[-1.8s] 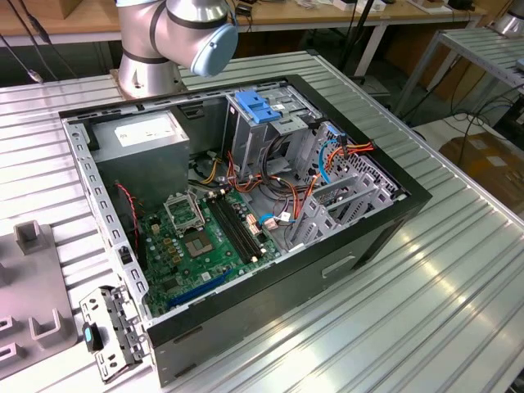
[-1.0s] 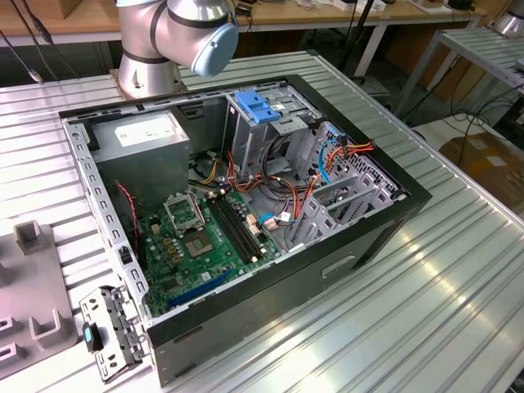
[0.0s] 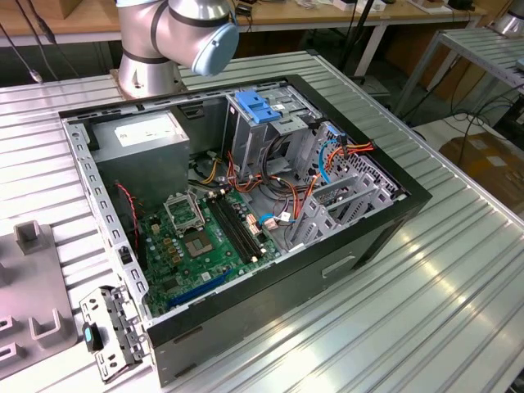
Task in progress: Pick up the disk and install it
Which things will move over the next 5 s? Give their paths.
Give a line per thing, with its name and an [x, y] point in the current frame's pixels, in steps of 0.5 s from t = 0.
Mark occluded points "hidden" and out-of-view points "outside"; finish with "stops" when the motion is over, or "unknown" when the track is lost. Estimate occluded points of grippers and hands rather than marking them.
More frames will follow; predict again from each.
hard disk in blue caddy: hidden hidden hidden hidden [3, 123] [7, 115] [10, 106] [12, 96] [15, 86] [18, 80] [22, 77]

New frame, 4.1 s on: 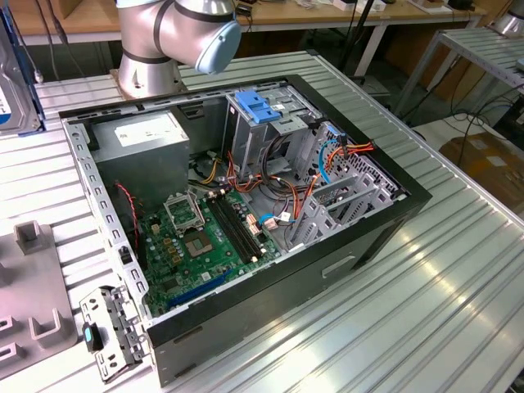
hard disk in blue caddy: [16, 84] [19, 80] [22, 76] [26, 72] [29, 69] [32, 69] [35, 68] [38, 68] [41, 68] stops

